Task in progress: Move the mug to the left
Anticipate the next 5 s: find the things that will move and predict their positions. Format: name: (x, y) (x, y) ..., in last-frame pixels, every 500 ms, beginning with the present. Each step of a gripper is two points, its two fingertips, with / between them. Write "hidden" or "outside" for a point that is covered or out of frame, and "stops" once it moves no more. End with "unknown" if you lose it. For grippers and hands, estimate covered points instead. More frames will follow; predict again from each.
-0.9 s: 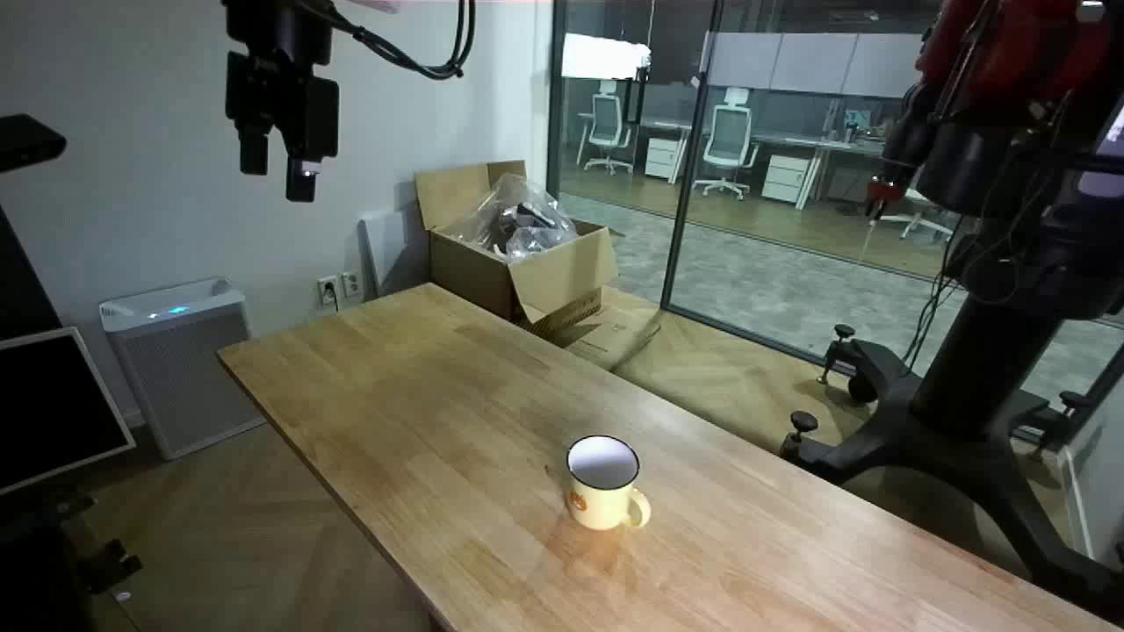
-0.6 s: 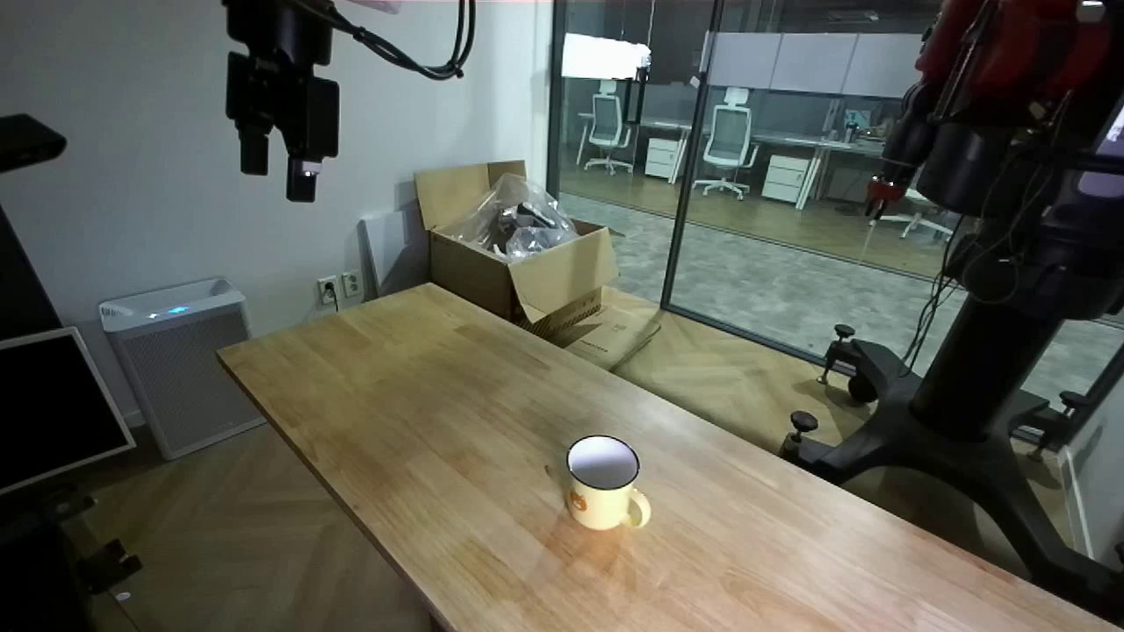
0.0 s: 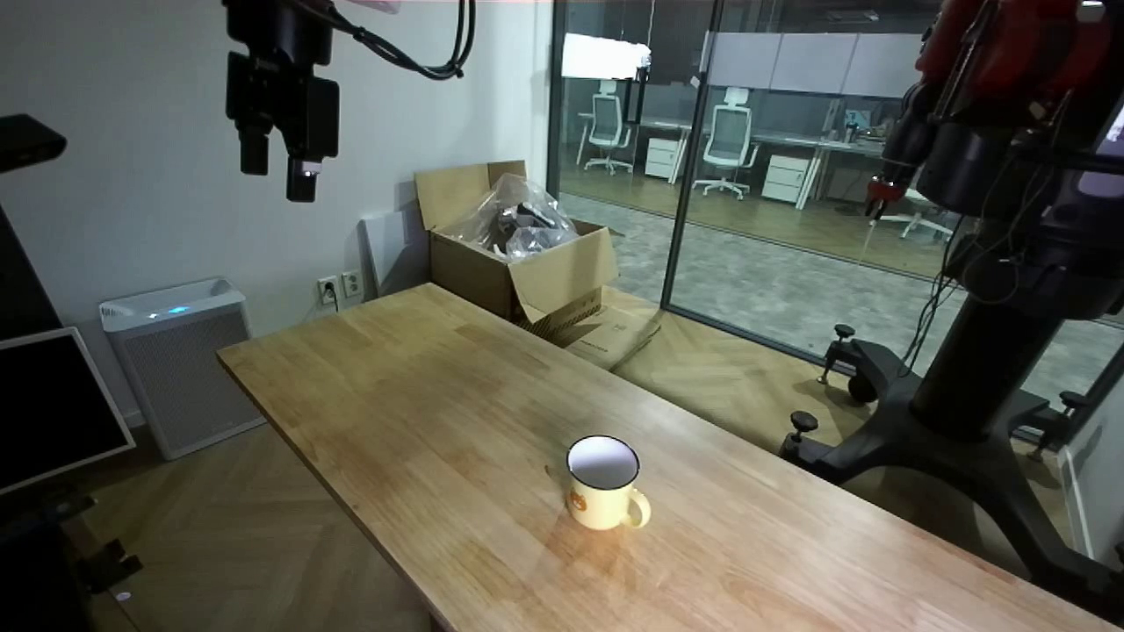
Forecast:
gripper: (301, 198)/(257, 173) (301, 198)/(257, 173) (301, 198)/(257, 173) (431, 217)/(385, 200) (527, 319)/(482, 297) (527, 318)/(480, 298) (588, 373)/(532, 352) (615, 414)/(556, 395) (606, 439)/(550, 416) (609, 466)/(557, 443) (600, 473)/(576, 462)

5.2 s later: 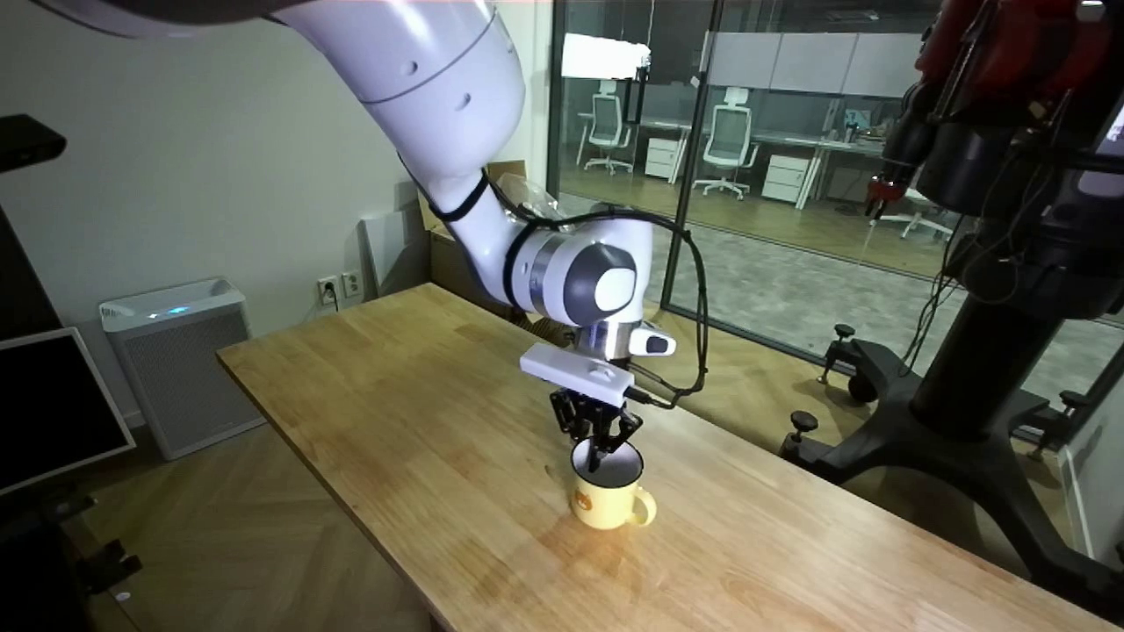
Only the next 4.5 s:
yellow mug: (609, 483) (606, 460) (594, 446) (580, 434) (567, 421) stops
gripper: (595, 469)/(581, 463) (579, 451)/(573, 448) (548, 415)/(543, 414) (538, 413)/(533, 412) (541, 415)/(536, 413) (543, 412)/(538, 410) (543, 411)/(538, 410) (543, 411)/(538, 410) (550, 416)/(530, 409) (570, 402)/(527, 390)

